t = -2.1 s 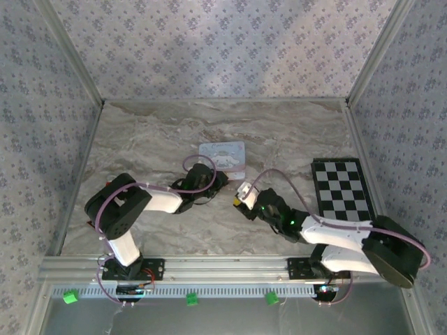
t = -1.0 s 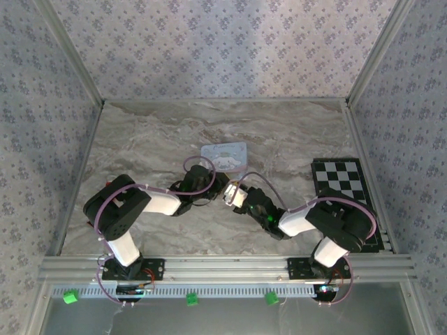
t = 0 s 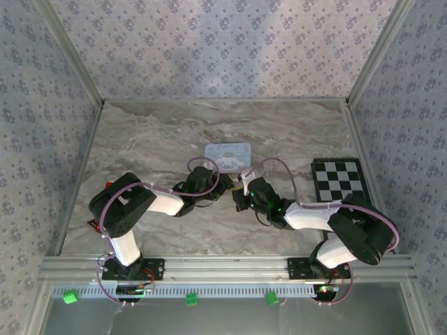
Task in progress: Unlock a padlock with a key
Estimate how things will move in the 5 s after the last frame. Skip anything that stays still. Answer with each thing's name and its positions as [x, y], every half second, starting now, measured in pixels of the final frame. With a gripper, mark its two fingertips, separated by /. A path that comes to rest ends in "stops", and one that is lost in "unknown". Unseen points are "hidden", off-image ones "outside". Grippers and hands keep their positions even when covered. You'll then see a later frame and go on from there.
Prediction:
light blue cartoon tin box: [228, 161] [228, 162] [228, 164] [228, 165] [228, 165] [228, 164] [228, 163] [228, 162] [227, 162] [229, 160] [232, 153]
small black padlock: hidden hidden hidden [228, 188] [227, 187] [227, 187] [228, 185] [228, 185] [227, 186] [232, 182] [244, 174]
robot's left gripper: [232, 181]/[233, 179] [227, 185]/[230, 182] [216, 184]/[225, 177] [207, 176]/[218, 170] [181, 173]/[193, 168] [198, 160]/[213, 158] [203, 164]/[218, 162] [201, 163]/[217, 160] [197, 165]/[212, 160] [202, 167]/[217, 162] [214, 176]/[229, 171]
robot's right gripper: [233, 190]/[233, 190] [230, 196]/[230, 196] [230, 199]/[230, 199] [234, 198]/[234, 198] [235, 196]/[244, 196] [229, 191]/[240, 187] [227, 190]/[237, 186] [230, 189]/[234, 187] [229, 189]/[231, 188] [235, 186]/[237, 186] [242, 177]/[244, 177]

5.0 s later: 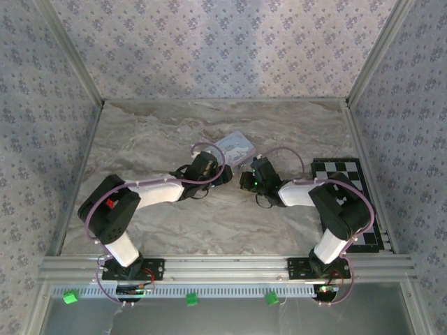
small black padlock: [244, 174] [244, 171] [244, 169] [245, 167] [246, 165] [249, 163] [255, 164] [261, 167] [267, 179] stops
robot's left gripper: [214, 176]/[229, 171] [209, 172]/[226, 167] [209, 161]/[225, 157] [212, 160]/[226, 156] [212, 161]/[227, 156] [213, 161]/[228, 157] [212, 161]/[227, 157] [197, 164]/[213, 163] [157, 178]/[177, 178] [149, 181]/[170, 181] [148, 182]/[170, 182]
robot's right gripper: [242, 177]/[244, 178] [240, 175]/[242, 176] [239, 171]/[240, 172] [241, 168]/[242, 169] [241, 166]/[242, 167] [245, 163]/[245, 164] [248, 163]/[249, 164] [259, 172]/[260, 173] [267, 186]/[268, 186] [266, 187]/[268, 187] [270, 182]/[272, 183]

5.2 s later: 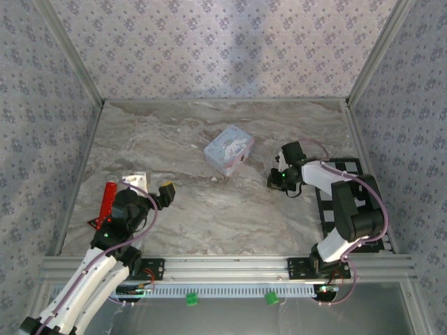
robot's left gripper: [148, 182]/[170, 182] [147, 182]/[168, 182] [144, 184]/[166, 183] [135, 169]/[159, 164] [110, 173]/[137, 162] [117, 167]/[143, 162] [123, 160]/[148, 158] [128, 161]/[152, 159] stops
robot's right gripper: [269, 185]/[270, 185] [268, 186]/[273, 187] [271, 181]/[279, 183] [280, 163]/[292, 164] [297, 160]/[314, 161] [307, 163]/[328, 165] [305, 159]/[325, 160] [299, 163]/[318, 163] [299, 159]/[322, 160] stops

